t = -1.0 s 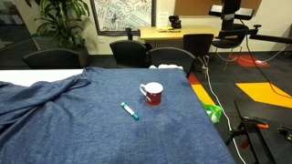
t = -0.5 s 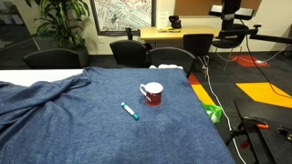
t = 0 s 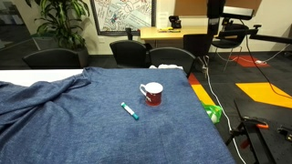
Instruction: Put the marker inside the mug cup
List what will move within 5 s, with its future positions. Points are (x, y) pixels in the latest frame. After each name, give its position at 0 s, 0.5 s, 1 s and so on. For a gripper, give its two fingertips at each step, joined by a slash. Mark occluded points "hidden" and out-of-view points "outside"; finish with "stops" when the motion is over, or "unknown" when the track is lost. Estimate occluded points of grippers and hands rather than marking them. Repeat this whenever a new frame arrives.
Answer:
gripper: (213, 24)/(213, 33) (180, 41)/(165, 47) (151, 54)/(130, 59) (146, 70)/(127, 79) (147, 84)/(130, 94) (148, 87)/(132, 98) (146, 91)/(130, 101) (140, 98)/(126, 108) (137, 102)/(124, 111) (136, 104)/(123, 113) (131, 108)/(125, 113)

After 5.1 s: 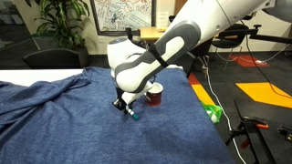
white marker with teal cap: (130, 111) (127, 109) (130, 104) (140, 95) (142, 92) (141, 85) hidden hidden hidden hidden hidden
gripper: (131, 109)/(125, 112) (127, 108)/(124, 110) (130, 101)/(126, 103) (140, 93)/(136, 95) (144, 91)/(140, 93) (142, 82)/(138, 82) (146, 74)/(142, 74) (159, 72)/(155, 72) (159, 66)/(155, 66) (158, 68)/(154, 68) (156, 74)/(153, 73)

